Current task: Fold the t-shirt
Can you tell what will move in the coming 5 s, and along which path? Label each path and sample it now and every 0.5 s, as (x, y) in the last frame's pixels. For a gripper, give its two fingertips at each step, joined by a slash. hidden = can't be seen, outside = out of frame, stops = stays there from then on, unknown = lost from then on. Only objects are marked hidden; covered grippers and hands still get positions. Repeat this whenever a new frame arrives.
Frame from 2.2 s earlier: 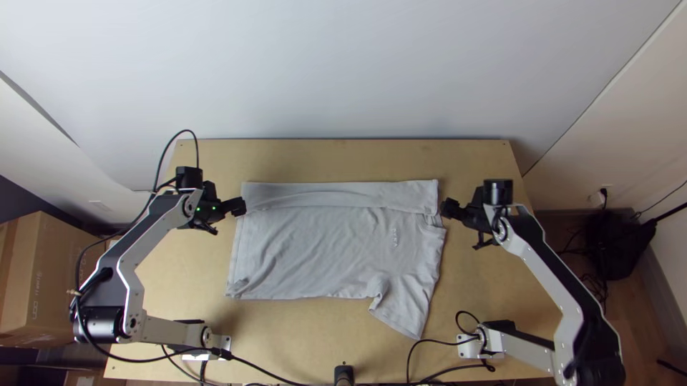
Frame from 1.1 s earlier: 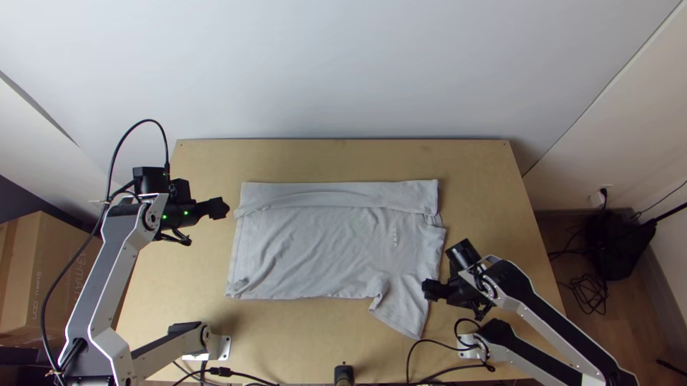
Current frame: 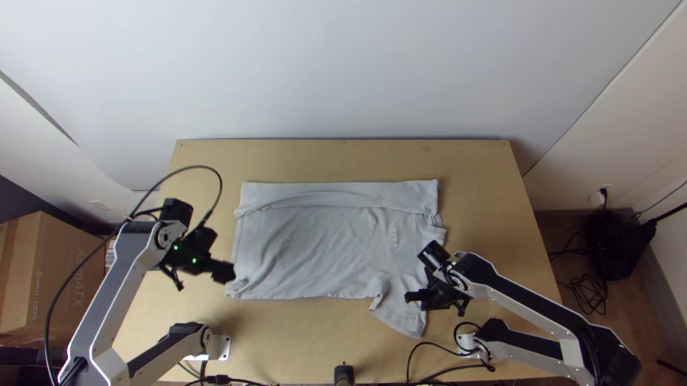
light gray t-shirt: (341, 244) (341, 244) (341, 244) (342, 243) (342, 239) (342, 230) (342, 221) (340, 214) (338, 211) stops
robot's left gripper: (212, 270)/(238, 278) (212, 289)/(232, 309) (221, 286)/(240, 306) (220, 291)/(239, 309) (217, 291)/(237, 307) (232, 266)/(235, 268) (231, 237)/(231, 237) (233, 217)/(233, 217) (235, 199)/(235, 199) (235, 193)/(256, 194) (217, 194)/(233, 189)
robot's right gripper: (407, 308)/(436, 307) (403, 301)/(432, 300) (403, 300)/(432, 298) (419, 278)/(447, 281) (437, 263)/(465, 266) (434, 246)/(462, 247) (428, 230)/(456, 233) (420, 201)/(446, 204) (412, 184)/(437, 188) (414, 175)/(439, 179) (460, 138)/(477, 158)

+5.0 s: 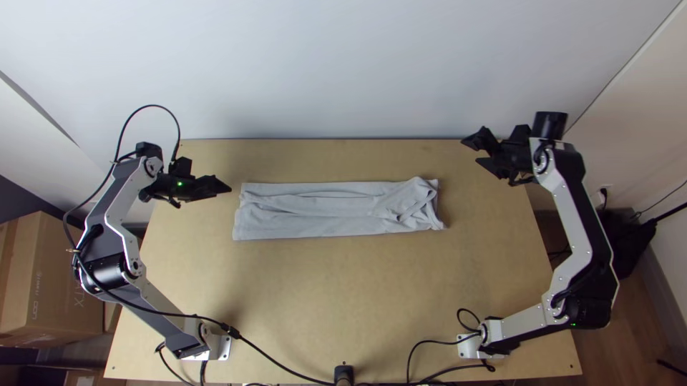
light gray t-shirt: (338, 209) (338, 209) (338, 209) (339, 209) (340, 209) (280, 214) (251, 216) (273, 212) (294, 212) (299, 210) (299, 209)
robot's left gripper: (217, 194)/(233, 189) (219, 213)/(231, 206) (234, 213)/(244, 207) (255, 206)/(268, 200) (266, 213)/(282, 212) (203, 222)/(222, 214) (159, 213)/(189, 214) (218, 179)/(246, 194) (272, 180)/(297, 197) (307, 190)/(328, 208) (337, 171)/(363, 187)
robot's right gripper: (460, 138)/(477, 158) (467, 139)/(474, 165) (459, 136)/(467, 161) (461, 137)/(470, 161) (460, 143)/(468, 167) (463, 151)/(477, 172) (459, 163)/(480, 179) (463, 165)/(484, 181) (461, 180)/(483, 197) (451, 196)/(473, 211) (419, 211)/(442, 220)

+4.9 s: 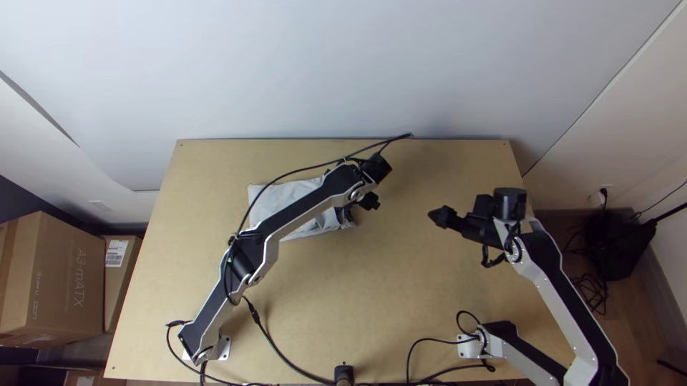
light gray t-shirt: (299, 209) (299, 209) (299, 209) (299, 209) (300, 209) (311, 205) (368, 185) (445, 171) (479, 166) stops
robot's left gripper: (340, 179)/(365, 196) (270, 120)/(307, 128) (215, 121)/(254, 124) (200, 119)/(240, 120) (193, 118)/(232, 120) (186, 118)/(226, 120) (186, 118)/(226, 120) (186, 115)/(226, 117) (186, 115)/(226, 117) (152, 95)/(197, 93) (61, 120)/(116, 106)
robot's right gripper: (427, 212)/(450, 222) (358, 197)/(383, 200) (320, 192)/(345, 191) (332, 191)/(357, 193) (330, 198)/(352, 204) (332, 200)/(351, 207) (402, 171)/(416, 183) (483, 167)/(491, 186) (529, 175)/(538, 195) (617, 93)/(656, 107) (684, 89)/outside

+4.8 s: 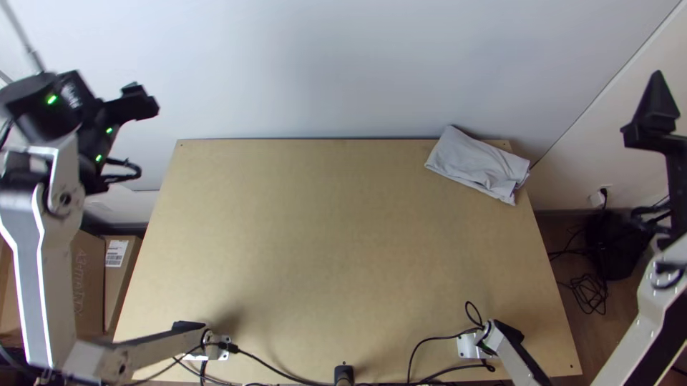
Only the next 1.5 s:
robot's left gripper: (89, 93)/(141, 81) (73, 183)/(127, 172) (148, 227)/(189, 221) (187, 232)/(221, 232)
robot's right gripper: (657, 64)/outside (618, 184)/outside (547, 218)/(595, 225) (498, 230)/(527, 239)

